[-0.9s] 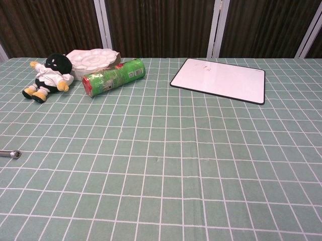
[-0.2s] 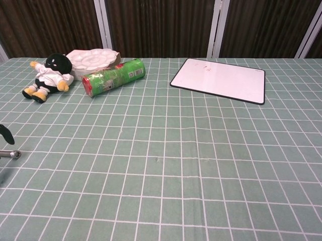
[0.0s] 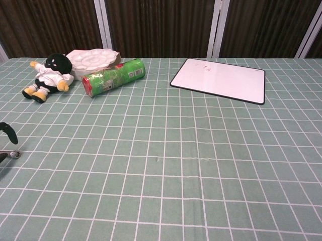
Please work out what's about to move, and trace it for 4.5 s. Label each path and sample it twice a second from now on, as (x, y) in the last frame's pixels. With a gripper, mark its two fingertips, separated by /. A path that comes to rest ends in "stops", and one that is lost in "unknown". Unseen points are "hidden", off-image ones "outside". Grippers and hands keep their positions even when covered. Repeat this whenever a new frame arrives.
silver metal bolt: (10, 154) (10, 154) (10, 154) (10, 150) (10, 146) (11, 149) (14, 155) (16, 157) (19, 156) (19, 156)
left gripper: (16, 144)/(7, 154) (7, 148)/(0, 158) (6, 151)/(3, 158) (4, 148)/(1, 154) (4, 142)/(1, 148) (5, 145)/(2, 151) (8, 148)/(4, 154) (13, 151)/(9, 156) (27, 139)/(13, 155) outside

